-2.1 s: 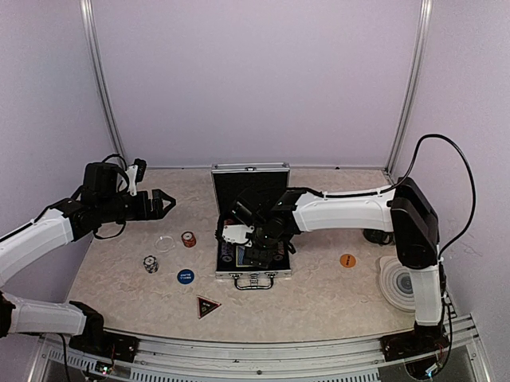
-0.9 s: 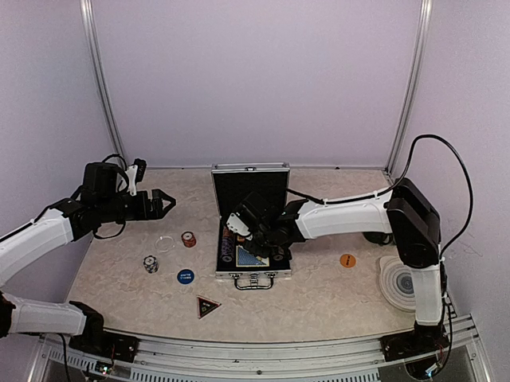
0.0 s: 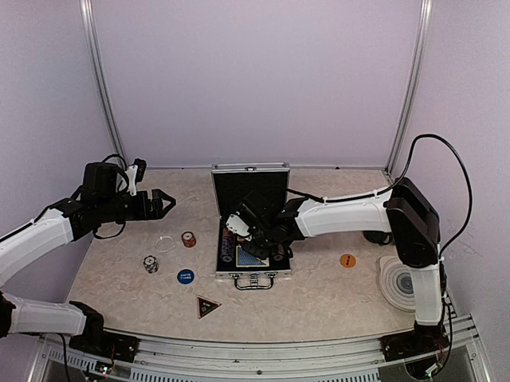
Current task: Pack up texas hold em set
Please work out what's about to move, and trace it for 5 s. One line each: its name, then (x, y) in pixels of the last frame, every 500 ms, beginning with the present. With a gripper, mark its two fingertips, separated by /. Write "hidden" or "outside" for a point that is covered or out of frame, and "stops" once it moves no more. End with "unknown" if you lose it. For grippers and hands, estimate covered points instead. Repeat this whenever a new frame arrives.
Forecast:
robot's right gripper: (250, 248)/(256, 236) (253, 241)/(260, 228) (255, 246)/(262, 233) (256, 237)/(264, 224) (255, 246)/(262, 233) (256, 253)/(263, 240) (251, 245)/(260, 228) (244, 257)/(254, 233) (243, 261)/(253, 236) (238, 263)/(247, 237) (235, 265)/(242, 240)

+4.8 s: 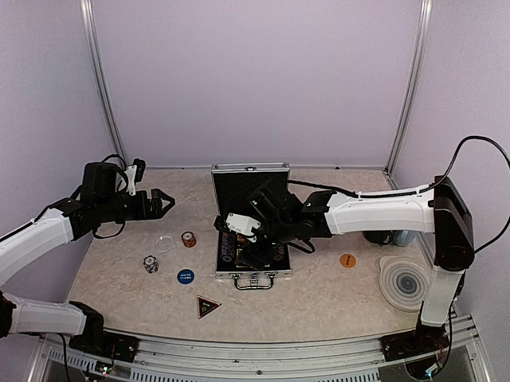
robot's left gripper: (150, 204)/(173, 201) (150, 205)/(173, 201) (149, 205)/(173, 201) (149, 205)/(173, 202) (150, 206)/(173, 202) (154, 212)/(178, 209) (155, 232)/(182, 232) (150, 241)/(177, 243) (148, 244)/(175, 245) (148, 248)/(174, 250) (152, 247)/(173, 249)
robot's right gripper: (236, 264)/(244, 239) (232, 268)/(238, 244) (223, 272)/(226, 246) (210, 298)/(210, 271) (205, 308)/(204, 280) (208, 304)/(208, 276) (232, 302)/(233, 272) (242, 302)/(244, 271) stops

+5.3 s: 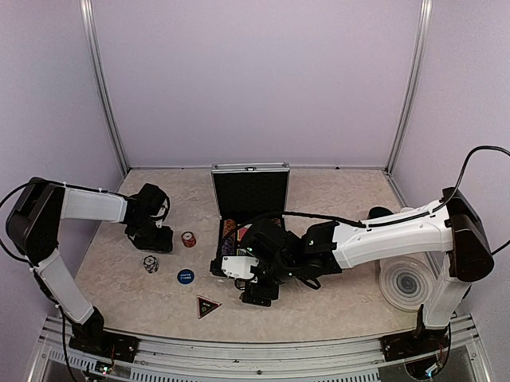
clear round dealer button: hidden hidden (164, 240) (164, 240) (163, 240) (161, 238) (158, 232) hidden hidden hidden hidden
robot's left gripper: (155, 247)/(170, 249) (155, 246)/(168, 247) (147, 240)/(171, 242) (149, 238)/(173, 240) (153, 241)/(172, 243) (154, 241)/(171, 242) (150, 224)/(167, 225) (189, 197)/(207, 200) (222, 206)/(241, 212) (231, 202)/(250, 207) (235, 204)/(253, 209)
robot's right gripper: (241, 299)/(245, 267) (242, 296)/(246, 265) (243, 294)/(247, 263) (245, 296)/(249, 264) (246, 296)/(250, 264) (245, 295)/(249, 263) (249, 290)/(255, 257) (270, 258)/(289, 229) (284, 245)/(308, 220) (291, 236)/(318, 215) (291, 236)/(318, 215)

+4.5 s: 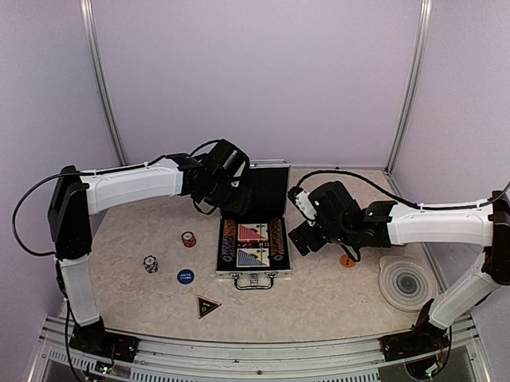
robot's left gripper: (231, 202)/(249, 208) (235, 203)/(253, 209) (233, 204)/(252, 210) (227, 203)/(246, 208) (223, 211)/(242, 217) (231, 226)/(249, 233) (238, 231)/(255, 240) (240, 224)/(257, 232) (237, 220)/(262, 230) (242, 221)/(264, 230) (244, 224)/(263, 232)
robot's right gripper: (291, 236)/(318, 215) (291, 236)/(318, 215) (290, 233)/(317, 212) (285, 225)/(313, 204) (283, 216)/(311, 196) (284, 217)/(312, 197) (287, 218)/(316, 198) stops

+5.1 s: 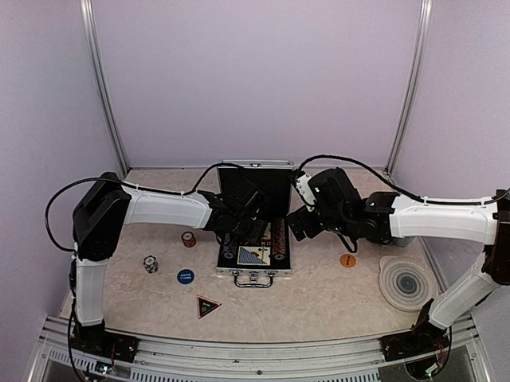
robot's left gripper: (244, 226)/(262, 233) (242, 226)/(257, 232) (241, 226)/(255, 231) (240, 226)/(254, 231) (239, 227)/(253, 231) (228, 222)/(248, 227) (222, 219)/(245, 225) (216, 219)/(243, 226) (198, 211)/(232, 219) (154, 188)/(189, 189) (133, 190)/(167, 193)
robot's right gripper: (288, 219)/(318, 200) (289, 219)/(318, 200) (289, 219)/(318, 201) (288, 219)/(318, 201) (288, 219)/(318, 201) (288, 220)/(318, 201) (288, 220)/(317, 201) (287, 220)/(316, 202) (271, 240)/(295, 215) (220, 292)/(230, 257) (201, 321)/(203, 286)

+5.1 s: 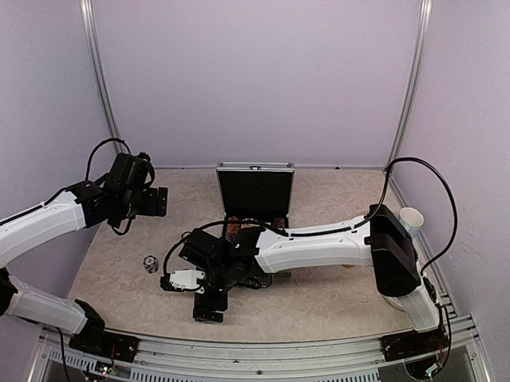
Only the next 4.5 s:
robot's right gripper: (198, 321)/(200, 287) (204, 324)/(207, 291) (200, 322)/(205, 290) (201, 323)/(208, 291) (200, 322)/(207, 292) (201, 318)/(206, 298) (201, 314)/(206, 294) (220, 268)/(231, 252) (229, 262)/(241, 247) (239, 249)/(253, 236)

